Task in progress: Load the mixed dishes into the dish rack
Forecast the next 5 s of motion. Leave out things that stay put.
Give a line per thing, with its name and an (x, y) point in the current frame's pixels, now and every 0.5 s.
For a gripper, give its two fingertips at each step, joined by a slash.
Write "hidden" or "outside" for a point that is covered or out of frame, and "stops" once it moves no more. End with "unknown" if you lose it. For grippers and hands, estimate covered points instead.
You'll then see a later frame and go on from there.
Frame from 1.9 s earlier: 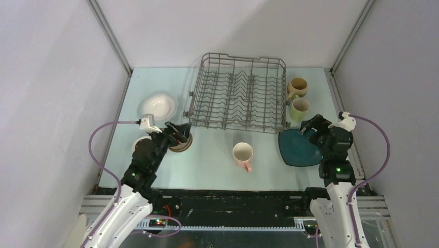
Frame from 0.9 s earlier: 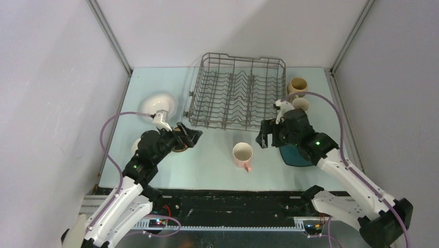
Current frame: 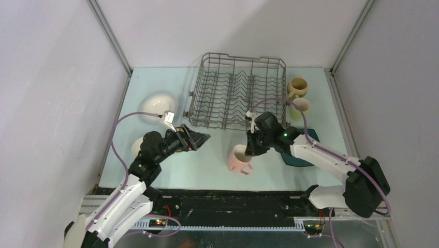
pink mug: (240, 159) (234, 129) (222, 126) (218, 126) (211, 128) (194, 124) (187, 119) (183, 120) (185, 123) (195, 121) (205, 99)
wire dish rack: (239, 93) (239, 93) (239, 93) (239, 93) (239, 93) (239, 93) (239, 93) (239, 93) (241, 96) (244, 103) (247, 108)
teal square plate: (300, 147) (300, 147) (300, 147) (300, 147) (300, 147) (300, 147) (300, 147) (300, 147) (301, 149) (308, 153) (312, 158)
robot's left gripper: (198, 135)/(209, 135) (209, 128)/(213, 129) (215, 123)/(212, 125) (216, 126)/(215, 127) (205, 129)/(207, 128) (181, 122)/(191, 119) (174, 122)/(187, 118) (170, 123)/(183, 119) (172, 127)/(184, 123) (184, 124)/(195, 118) (195, 97)/(208, 92)
robot's right gripper: (247, 153)/(247, 153) (244, 124)/(244, 124) (229, 121)/(229, 121) (225, 121)/(225, 121) (245, 115)/(256, 116) (247, 123)/(263, 118) (231, 136)/(242, 122) (230, 131)/(235, 122) (237, 127)/(238, 124) (245, 135)/(246, 133) (247, 142)/(248, 140)

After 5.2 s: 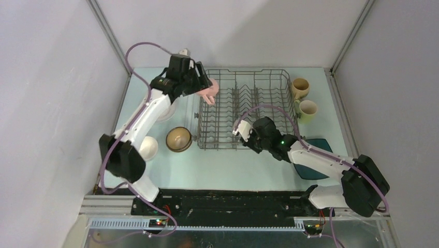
pink mug: (208, 90) (210, 88) (213, 92) (215, 92) (215, 90) (217, 87) (219, 86) (223, 84) (224, 82) stops
tan mug: (300, 88) (300, 88) (301, 88) (302, 89) (303, 89) (304, 90) (306, 90) (309, 90) stops
robot's left gripper: (197, 89)/(210, 84) (202, 83)/(215, 80) (206, 88)/(219, 86) (206, 89)/(220, 87) (202, 82)/(218, 79) (206, 75)/(212, 74) (212, 80)/(217, 79) (215, 78)/(221, 75) (202, 81)/(217, 77) (191, 99)/(207, 97) (196, 109)/(200, 108)
robot's right gripper: (248, 144)/(249, 142) (247, 148)/(248, 146) (246, 150)/(247, 148) (244, 150)/(245, 148) (242, 149)/(243, 147) (239, 148)/(239, 147) (237, 148)/(237, 146) (237, 146)/(237, 145) (236, 145)/(236, 144) stops

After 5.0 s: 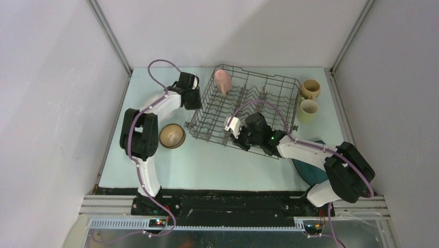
pink mug: (223, 81) (212, 80) stops
wire dish rack: (246, 111) (237, 106) stops
brown patterned bowl: (172, 136) (169, 137) (169, 137) hidden hidden (167, 143) (169, 136) (187, 126) (205, 118) (208, 117) (213, 115)
robot's left gripper: (197, 108)/(201, 107) (186, 110)/(194, 108) (166, 114)/(183, 108) (171, 143)/(182, 141) (177, 140)/(180, 140) (174, 138)/(174, 138) (170, 129)/(170, 129) (198, 119)/(198, 119) (203, 112)/(203, 112) (205, 113)/(205, 113) (209, 112)/(209, 112)
robot's right gripper: (234, 143)/(234, 141) (228, 141)/(233, 132) (219, 146)/(231, 130) (230, 139)/(246, 126) (234, 142)/(250, 130) (234, 140)/(251, 128) (232, 140)/(247, 128) (213, 141)/(227, 126) (205, 132)/(222, 122) (201, 129)/(216, 119) (208, 125)/(220, 118)

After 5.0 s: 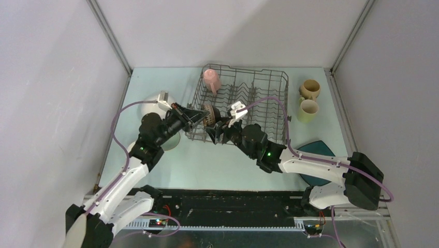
brown patterned bowl: (211, 115) (228, 112) (259, 98) hidden hidden (272, 97) stops
teal square plate: (316, 163) (316, 163) (316, 163) (316, 163) (316, 163) (316, 163) (316, 163) (316, 163) (316, 163) (316, 163) (310, 155)
robot's left gripper: (209, 112)/(209, 112) (217, 110)/(219, 104) (204, 112)/(211, 105) (186, 120)/(198, 115) (180, 128)/(194, 122) (171, 134)/(187, 127) (171, 136)/(187, 131) (182, 136)/(197, 133) (196, 140)/(210, 139) (199, 143)/(212, 144) (200, 143)/(213, 144)
robot's right gripper: (207, 126)/(219, 118) (222, 120)/(235, 115) (254, 106)/(267, 102) (262, 94)/(272, 86) (271, 98)/(278, 89) (266, 102)/(277, 88) (264, 81)/(283, 73) (308, 114)/(326, 126) (326, 151)/(335, 172) (329, 167)/(335, 187) (325, 154)/(331, 173)

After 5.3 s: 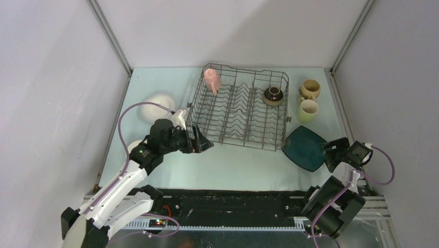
pink mug: (212, 80) (217, 77) (223, 74) stops
brown patterned bowl: (273, 96) (275, 101) (276, 106) (276, 109) (276, 110) (276, 110) hidden hidden (276, 110) stops
teal square plate: (306, 149) (299, 146) (296, 144) (301, 142) (304, 135) (298, 124) (276, 113) (260, 107) (252, 106) (241, 100) (228, 87)
robot's left gripper: (199, 144)/(213, 144) (202, 143)/(215, 142) (207, 144)/(220, 143) (207, 144)/(221, 144) (209, 145)/(222, 145) (221, 132)/(233, 132) (243, 113)/(250, 110) (238, 110)/(246, 105) (245, 102)/(245, 102) (232, 97)/(233, 97) (221, 82)/(222, 82)
robot's right gripper: (320, 144)/(325, 159) (311, 140)/(315, 152) (312, 147)/(312, 147) (322, 147)/(322, 147) (323, 135)/(323, 135) (321, 124)/(321, 124) (291, 107)/(291, 107) (284, 102)/(284, 102) (275, 98)/(277, 99) (284, 96)/(299, 104) (288, 98)/(305, 104)

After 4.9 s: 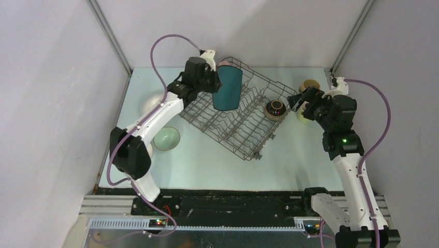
teal square plate: (227, 88) (231, 86) (237, 88) (236, 88) (239, 85) (242, 94) (242, 92) stops
robot's left gripper: (221, 84)/(221, 84) (228, 80)/(229, 80) (236, 81)/(236, 81) (233, 83)/(234, 83) (235, 78)/(235, 78) (239, 89)/(239, 89) (238, 86)/(240, 87) (236, 83)/(247, 85) (235, 84)/(246, 86) (223, 89)/(237, 91) (197, 86)/(214, 87)
robot's right gripper: (289, 97)/(306, 104) (287, 100)/(303, 106) (289, 101)/(303, 107) (288, 100)/(302, 106) (287, 101)/(302, 107) (286, 101)/(300, 107) (285, 102)/(298, 108) (285, 102)/(298, 108) (285, 102)/(298, 108) (283, 109)/(298, 118) (267, 127)/(280, 135)

